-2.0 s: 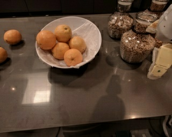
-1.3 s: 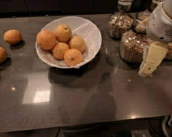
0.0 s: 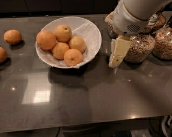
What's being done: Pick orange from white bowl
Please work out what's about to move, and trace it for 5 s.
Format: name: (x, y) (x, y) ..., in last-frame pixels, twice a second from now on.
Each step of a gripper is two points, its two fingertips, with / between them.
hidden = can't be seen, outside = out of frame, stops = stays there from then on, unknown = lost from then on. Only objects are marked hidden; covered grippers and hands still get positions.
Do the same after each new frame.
robot gripper: (112, 66)/(105, 20) (101, 62)/(94, 17) (95, 60)/(89, 16) (90, 60)/(83, 15) (81, 59)/(71, 15) (77, 59)/(67, 16) (73, 57)/(62, 16) (64, 54)/(52, 13) (55, 50)/(42, 10) (54, 52)/(42, 16) (51, 52)/(40, 20)

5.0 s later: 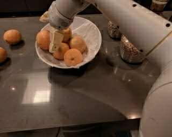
large orange: (46, 40) (46, 40) (46, 40) (46, 40) (46, 40) (46, 40) (45, 40) (45, 40) (45, 40) (45, 40) (50, 40)
robot gripper: (51, 52)/(40, 20) (51, 51)/(41, 22) (49, 50)/(41, 25) (49, 50)/(40, 26) (48, 52)/(40, 28) (47, 52)/(40, 30) (46, 51)/(41, 31) (47, 51)/(41, 31) (47, 51)/(40, 31) (47, 51)/(40, 31) (51, 51)/(45, 30)

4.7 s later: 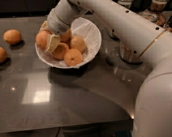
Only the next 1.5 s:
large orange: (45, 40) (52, 39) (59, 38) (63, 38)
robot gripper: (47, 51)/(40, 31) (53, 51)/(47, 30) (60, 51)/(53, 28) (64, 51)/(58, 28)

